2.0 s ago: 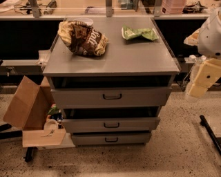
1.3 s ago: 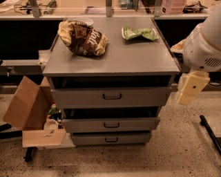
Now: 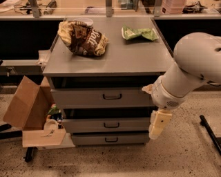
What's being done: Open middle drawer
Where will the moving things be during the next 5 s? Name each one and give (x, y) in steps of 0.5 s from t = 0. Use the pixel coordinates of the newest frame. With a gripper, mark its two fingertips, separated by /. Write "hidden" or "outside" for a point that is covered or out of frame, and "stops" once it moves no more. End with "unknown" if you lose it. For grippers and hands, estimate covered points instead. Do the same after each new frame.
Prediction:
robot gripper: (143, 89)/(153, 138) (137, 101)/(148, 146) (135, 110)/(144, 150) (134, 116)/(141, 153) (133, 118)/(138, 153) (131, 116)/(137, 149) (129, 113)/(135, 143) (128, 113)/(133, 139) (126, 115)/(128, 133) (127, 119)/(128, 130) (127, 122)/(128, 133)

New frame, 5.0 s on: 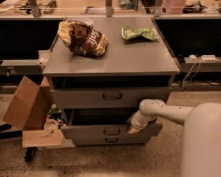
gray drawer with black handle: (112, 125) (112, 125) (112, 125) (112, 125) (112, 125) (112, 125) (112, 126) (112, 128) (112, 131) (112, 133) (112, 134)
robot gripper: (127, 122)/(128, 133) (127, 122)/(128, 133) (127, 122)/(128, 133) (127, 116)/(132, 140) (126, 116)/(133, 145) (125, 119)/(132, 148) (124, 123)/(129, 150) (124, 127)/(127, 144) (124, 134)/(126, 144) (124, 138)/(127, 148) (124, 139)/(127, 149)

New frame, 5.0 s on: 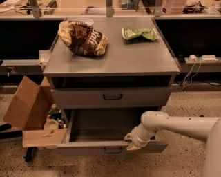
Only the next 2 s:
gray drawer with black handle: (112, 134) (112, 135) (113, 137) (113, 139) (113, 140)
robot gripper: (124, 139)/(127, 149) (124, 141)/(127, 152) (125, 144)/(127, 154) (125, 148)/(127, 157) (125, 151)/(126, 160)

